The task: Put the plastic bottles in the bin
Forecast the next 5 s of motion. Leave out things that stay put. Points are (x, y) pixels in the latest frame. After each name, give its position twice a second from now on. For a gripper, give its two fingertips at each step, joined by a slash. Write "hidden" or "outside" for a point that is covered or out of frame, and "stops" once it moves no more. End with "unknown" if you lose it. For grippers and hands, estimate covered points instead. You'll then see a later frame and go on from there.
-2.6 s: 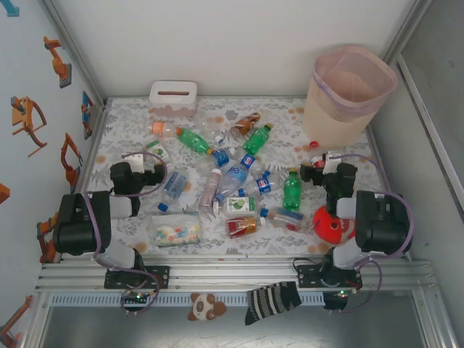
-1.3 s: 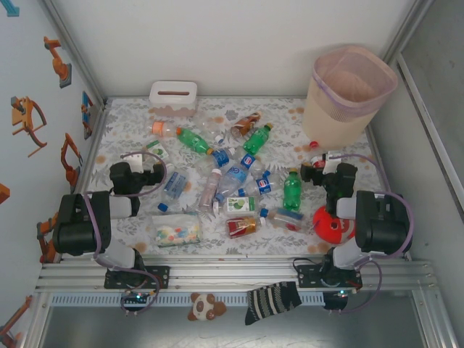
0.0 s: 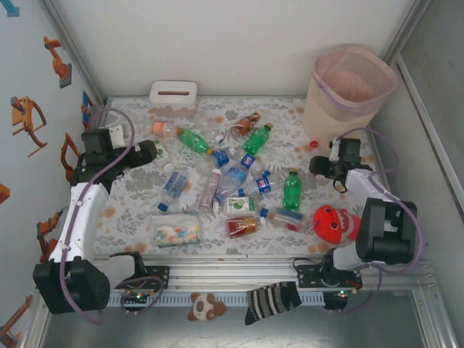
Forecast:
clear bottle with red cap: (318, 161) (318, 161) (318, 160) (317, 160) (317, 160) (315, 146) (321, 111) (333, 82) (345, 68) (348, 68) (345, 78)
robot's right gripper: (313, 165)/(330, 170) (315, 169)/(331, 173) (314, 169)/(330, 173) (312, 169)/(329, 174) (313, 169)/(327, 173) (311, 160)/(325, 163) (314, 130)/(327, 131) (328, 92)/(342, 96) (341, 80)/(355, 85) (340, 84)/(354, 89) (340, 84)/(357, 90)

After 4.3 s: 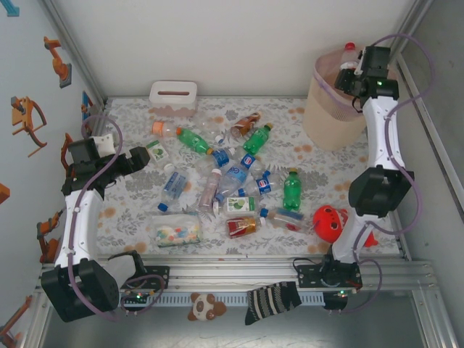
clear bottle with red cap: (348, 67) (347, 70) (342, 89) hidden hidden hidden hidden hidden hidden hidden hidden
beige bin with pink liner: (345, 98) (343, 98) (341, 98) (341, 98) (341, 98) (341, 98) (337, 99) (328, 99) (318, 100) (315, 100) (315, 100)
robot's right gripper: (341, 80)/(355, 85) (340, 84)/(356, 89) (340, 84)/(358, 89) (363, 77)/(383, 84) (370, 80)/(386, 91) (369, 94)/(378, 106) (367, 99)/(370, 104) (356, 97)/(359, 99) (349, 96)/(351, 97) (353, 104)/(363, 107) (315, 145)/(329, 148)

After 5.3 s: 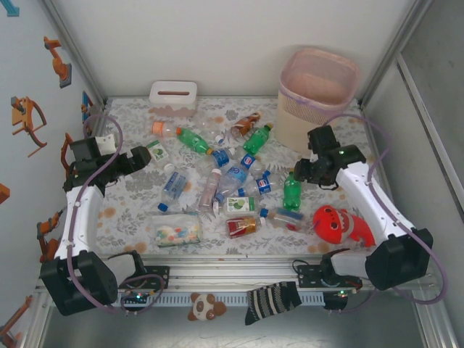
green bottle with yellow cap: (292, 191) (293, 191) (293, 191) (297, 187) (300, 173) (306, 135) (314, 90) (316, 73) (314, 68) (305, 80) (304, 88)
robot's left gripper: (127, 162)/(148, 154) (127, 162)/(148, 154) (128, 162)/(148, 154) (129, 161)/(149, 152) (131, 154)/(150, 149) (137, 149)/(158, 157) (136, 149)/(160, 163) stops
robot's right gripper: (298, 176)/(313, 179) (286, 188)/(304, 192) (284, 192)/(300, 196) (286, 193)/(301, 196) (291, 176)/(306, 179) (295, 142)/(311, 145) (298, 95)/(316, 99) (316, 66)/(331, 73) (304, 69)/(314, 77) (294, 84)/(301, 92) (291, 91)/(302, 102)

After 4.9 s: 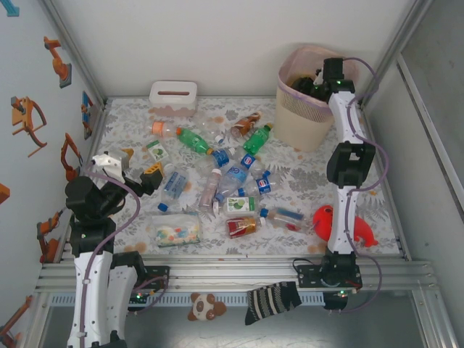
clear bottle with blue cap: (287, 220) (287, 220) (287, 220) (287, 220) (287, 220) (287, 220) (287, 220) (287, 220) (286, 212) (283, 198) (284, 176)
robot's right gripper: (291, 91)/(302, 102) (293, 89)/(304, 100) (307, 67)/(320, 77) (304, 104)/(320, 105) (282, 163)/(295, 152) (279, 217)/(285, 199) (280, 223)/(284, 205) (278, 227)/(281, 211) (279, 226)/(281, 214) (280, 222)/(283, 210) (271, 181)/(277, 169)

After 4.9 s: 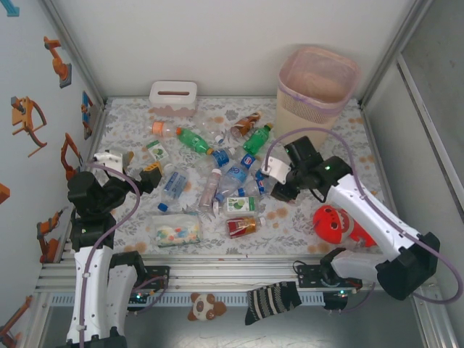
clear bottle with blue cap: (281, 188) (295, 129) (308, 70) (325, 70) (321, 83) (315, 95) hidden (315, 90) (322, 82) (329, 75) hidden
robot's right gripper: (272, 191)/(278, 180) (275, 126)/(286, 118) (301, 64)/(314, 65) (324, 57)/(335, 62) (314, 84)/(324, 89) (307, 99)/(316, 103) (303, 106)/(315, 112) (309, 91)/(321, 98) (322, 67)/(336, 75) (323, 69)/(338, 75) (312, 86)/(327, 91)

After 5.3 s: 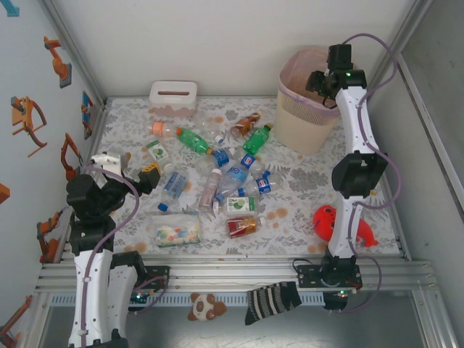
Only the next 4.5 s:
bottle with red and gold label: (243, 226) (243, 226) (243, 226) (243, 226) (243, 226) (243, 226) (243, 226) (243, 225) (240, 196) (262, 149)
robot's right gripper: (312, 85)/(327, 91) (316, 81)/(331, 85) (293, 103)/(308, 98) (249, 170)/(253, 152) (241, 221)/(239, 204) (238, 235)/(235, 218) (238, 237)/(235, 222) (238, 235)/(235, 221) (230, 204)/(235, 191) (248, 143)/(261, 139)

